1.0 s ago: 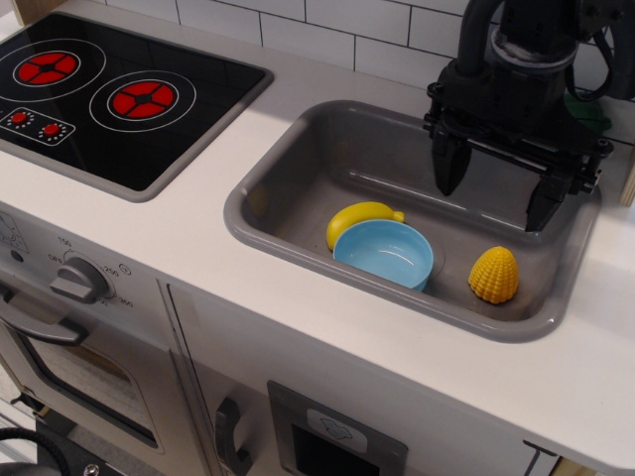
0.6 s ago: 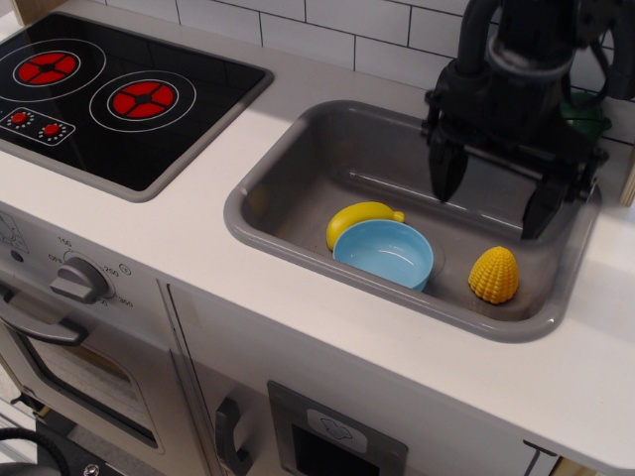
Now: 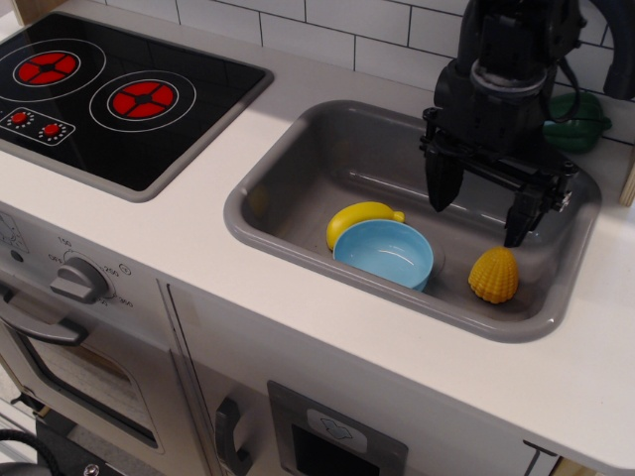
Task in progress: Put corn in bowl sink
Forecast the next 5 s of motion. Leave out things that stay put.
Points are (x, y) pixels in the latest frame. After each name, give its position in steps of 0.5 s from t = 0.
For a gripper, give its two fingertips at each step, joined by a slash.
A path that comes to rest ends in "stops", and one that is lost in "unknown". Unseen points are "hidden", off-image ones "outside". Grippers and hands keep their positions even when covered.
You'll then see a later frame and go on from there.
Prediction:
yellow toy corn: (494, 275) (494, 274) (491, 273) (483, 268) (488, 254) (479, 224) (400, 215) (361, 212) (360, 225) (369, 252) (374, 269)
black robot gripper: (438, 210)/(511, 247) (448, 223)/(513, 259) (449, 248)/(509, 287) (455, 256)/(500, 285) (462, 246)/(505, 270) (449, 217)/(496, 240) (371, 208)/(412, 231) (332, 207)/(369, 227) (331, 220)/(368, 240) (330, 232)/(377, 258) (328, 239)/(382, 269)

